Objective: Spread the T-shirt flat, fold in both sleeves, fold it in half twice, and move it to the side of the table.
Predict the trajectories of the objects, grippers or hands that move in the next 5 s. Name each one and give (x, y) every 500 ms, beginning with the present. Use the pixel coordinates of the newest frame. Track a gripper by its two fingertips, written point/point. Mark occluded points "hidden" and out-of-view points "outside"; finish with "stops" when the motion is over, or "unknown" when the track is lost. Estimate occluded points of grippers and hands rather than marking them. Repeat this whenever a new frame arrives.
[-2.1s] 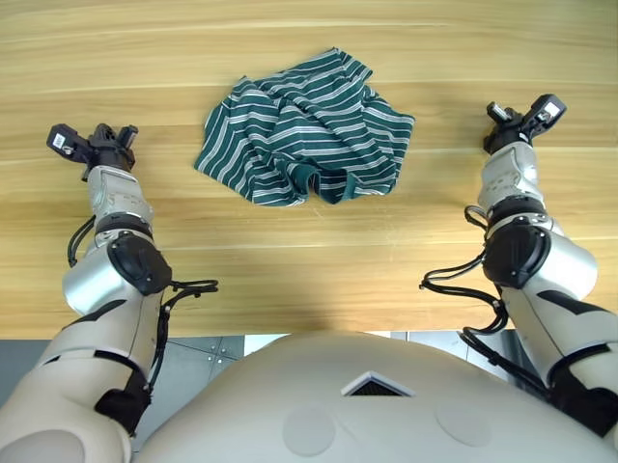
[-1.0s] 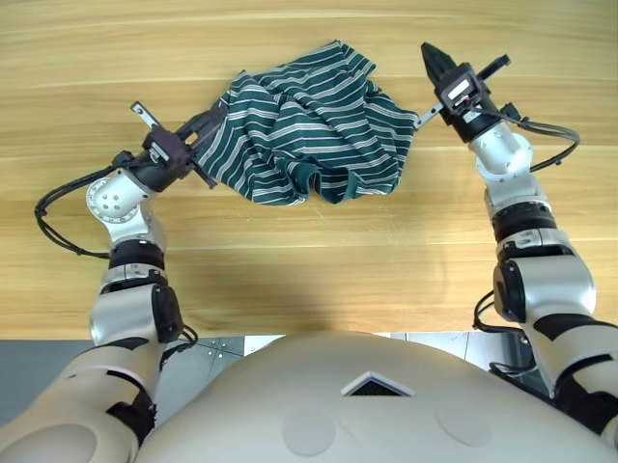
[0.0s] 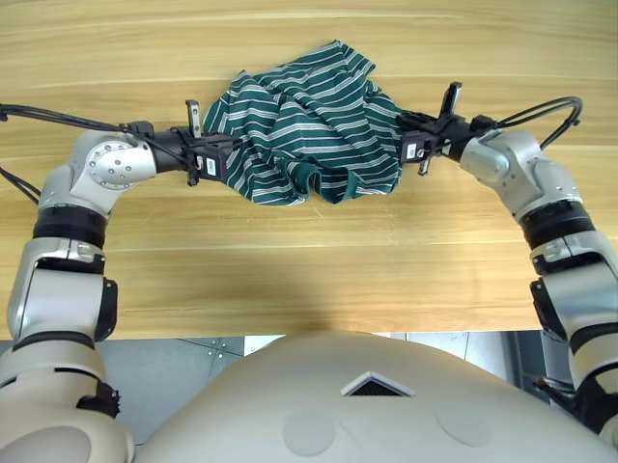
left gripper: (241, 141)/(241, 145) (243, 144)/(243, 148) (244, 147)/(244, 151) (244, 149)/(244, 153) (244, 150)/(244, 153) (245, 150)/(245, 154) (246, 151)/(246, 155) stops
right gripper: (396, 120)/(397, 116) (397, 112)/(398, 108) (397, 105)/(398, 101) (398, 101)/(399, 97) (397, 103)/(398, 100) (396, 107)/(397, 103) (393, 112)/(394, 108) (391, 115)/(392, 111) (391, 117)/(392, 113) stops

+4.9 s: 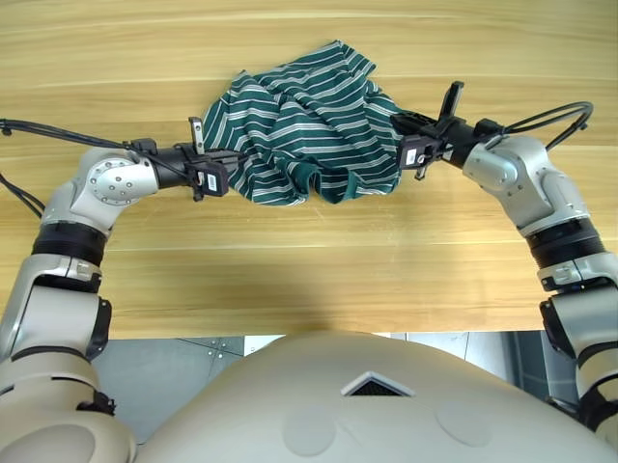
left gripper: (249, 154)/(249, 158) (249, 154)/(249, 158) (249, 154)/(249, 158) (250, 155)/(250, 159) (243, 158)/(243, 162) (246, 157)/(246, 162) (245, 145)/(245, 150) (246, 141)/(246, 145) (249, 144)/(249, 148) (251, 146)/(251, 150) (253, 147)/(253, 151)
right gripper: (389, 120)/(390, 116) (389, 120)/(390, 117) (388, 121)/(389, 118) (387, 130)/(388, 125) (386, 129)/(387, 125) (383, 134)/(385, 128) (384, 134)/(386, 129) (386, 123)/(387, 118) (387, 108)/(388, 104) stops

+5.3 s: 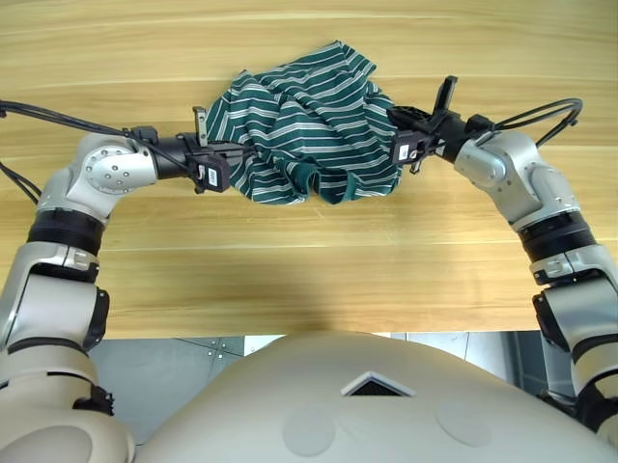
green striped T-shirt: (309, 130) (311, 133) (314, 137) (323, 142) (329, 145) (327, 146) (327, 147) (327, 147) (327, 147) (326, 147) (337, 126)
left gripper: (255, 149)/(255, 152) (238, 154)/(238, 158) (224, 160)/(224, 164) (225, 168)/(225, 172) (224, 173)/(224, 176) (221, 143)/(222, 155) (255, 204)/(250, 233) (251, 202)/(248, 223) (247, 201)/(246, 214) (243, 200)/(243, 204) (241, 168)/(241, 173)
right gripper: (386, 113)/(387, 109) (396, 126)/(397, 122) (409, 138)/(410, 134) (428, 142)/(429, 138) (446, 102)/(447, 98) (407, 186)/(408, 172) (421, 231)/(419, 204) (420, 218)/(419, 197) (419, 204)/(418, 191) (418, 191)/(418, 185) (455, 136)/(455, 130)

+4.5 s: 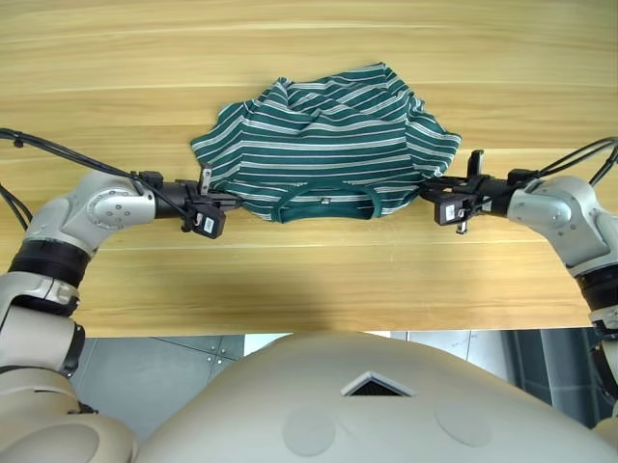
green striped T-shirt: (326, 147) (337, 126) (348, 106) (349, 80) (351, 54) (352, 41) (350, 77) (348, 113) (346, 142) stops
left gripper: (243, 200)/(243, 204) (241, 168)/(241, 173) (238, 136)/(238, 142) (208, 100)/(210, 106) (178, 64)/(182, 69) (159, 40)/(163, 47) (179, 67)/(183, 79) (199, 93)/(203, 111) (219, 120)/(223, 139) (238, 144)/(239, 153) (236, 157)/(236, 161)
right gripper: (418, 191)/(418, 185) (455, 136)/(455, 130) (491, 81)/(492, 75) outside outside outside outside outside (454, 169)/(460, 158) (447, 182)/(449, 176) (451, 187)/(452, 183)

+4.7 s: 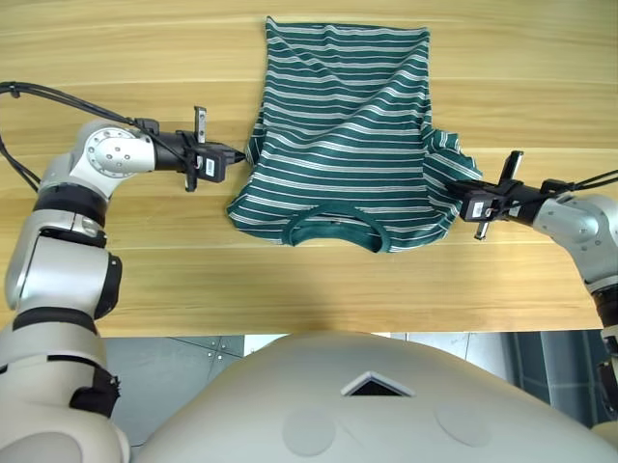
green striped T-shirt: (349, 142) (344, 147) (339, 151) (360, 154) (365, 165) (364, 164) (354, 149) (398, 165) (393, 170) (388, 175) (382, 179)
left gripper: (246, 154)/(246, 158) (229, 158)/(229, 162) (212, 162)/(211, 166) (229, 101)/(229, 105) (261, 189)/(261, 194) (269, 197)/(269, 201) (225, 203)/(225, 206) (165, 193)/(165, 197) (192, 200)/(192, 204) (218, 207)/(218, 211) (244, 214)/(244, 218)
right gripper: (444, 187)/(445, 183) (455, 187)/(456, 183) (466, 186)/(467, 182) (473, 195)/(474, 192) (470, 212)/(471, 208) (463, 204)/(463, 200) (486, 193)/(487, 189) (502, 198)/(503, 194) (508, 200)/(509, 196) (514, 202)/(515, 198) (520, 205)/(521, 201)

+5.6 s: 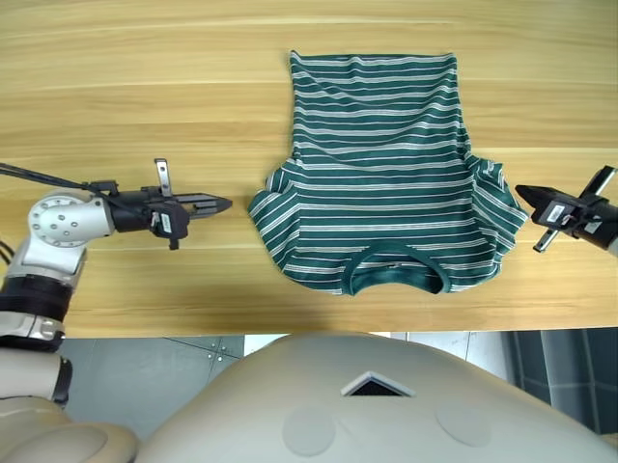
green striped T-shirt: (382, 179) (379, 179) (364, 180) (365, 180) (365, 180) (365, 180) (366, 180) (368, 180) (370, 179) (373, 176) (375, 176)
left gripper: (232, 202)/(232, 205) (265, 221)/(265, 225) (240, 223)/(240, 227) (232, 207)/(232, 216) (230, 209)/(230, 218) (228, 212)/(228, 221) (232, 216)/(232, 221) (250, 203)/(250, 208) (289, 197)/(289, 201) (327, 199)/(327, 203) (342, 186)/(342, 191)
right gripper: (515, 189)/(516, 185) (503, 197)/(504, 194) (491, 199)/(492, 195) (481, 198)/(482, 194) (479, 199)/(480, 195) (477, 200)/(478, 196) (474, 200)/(475, 197) (472, 201)/(473, 197) (469, 201)/(470, 198) (463, 205)/(463, 201) (462, 205)/(463, 201)

